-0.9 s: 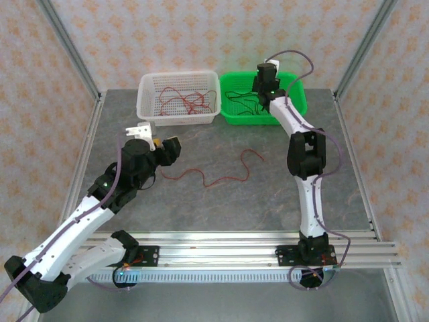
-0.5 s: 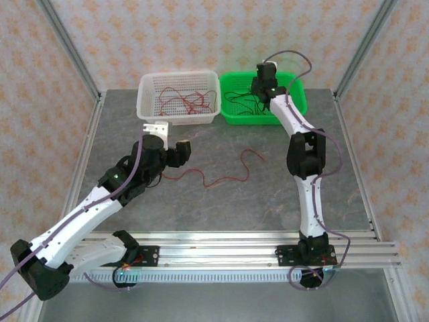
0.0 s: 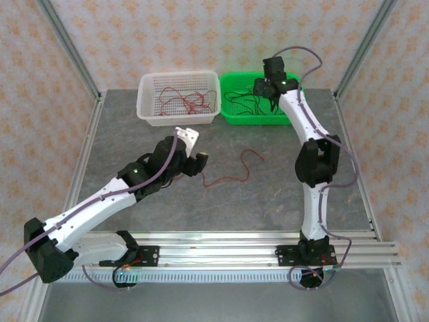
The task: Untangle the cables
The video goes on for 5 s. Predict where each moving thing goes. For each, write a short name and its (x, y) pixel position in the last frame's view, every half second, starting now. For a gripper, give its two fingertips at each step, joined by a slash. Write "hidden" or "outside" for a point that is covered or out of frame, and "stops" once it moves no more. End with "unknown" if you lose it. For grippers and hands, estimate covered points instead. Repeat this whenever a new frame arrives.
red cable: (220, 174) (220, 174) (220, 174) (220, 174) (225, 173) (227, 160) (210, 123) (192, 89) (188, 84) (188, 88) (188, 97)
robot's left gripper: (185, 145)/(203, 154) (206, 164)/(214, 179) (210, 182)/(212, 197) (212, 178)/(214, 192) (215, 184)/(216, 185) (215, 157)/(215, 157) (207, 120)/(207, 120) (183, 83)/(183, 83) (178, 70)/(178, 70) (176, 83)/(176, 83) (171, 91)/(176, 93)
robot's right gripper: (259, 88)/(273, 90) (273, 124)/(289, 126) (277, 138)/(293, 141) (278, 142)/(295, 144) (279, 143)/(295, 145) (280, 142)/(296, 144) (280, 141)/(296, 144) (280, 139)/(296, 143) (282, 141)/(298, 145) (281, 144)/(297, 148) (281, 146)/(297, 151)

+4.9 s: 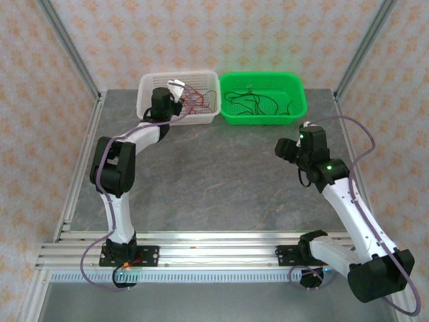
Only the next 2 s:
robot's left gripper: (173, 92)/(174, 93) (176, 92)/(186, 96) (156, 106)/(173, 110) (112, 162)/(136, 153) (113, 153)/(137, 145)
robot's right gripper: (281, 145)/(297, 149) (281, 149)/(296, 153) (279, 149)/(296, 153) (291, 156)/(311, 160) (291, 144)/(314, 148)

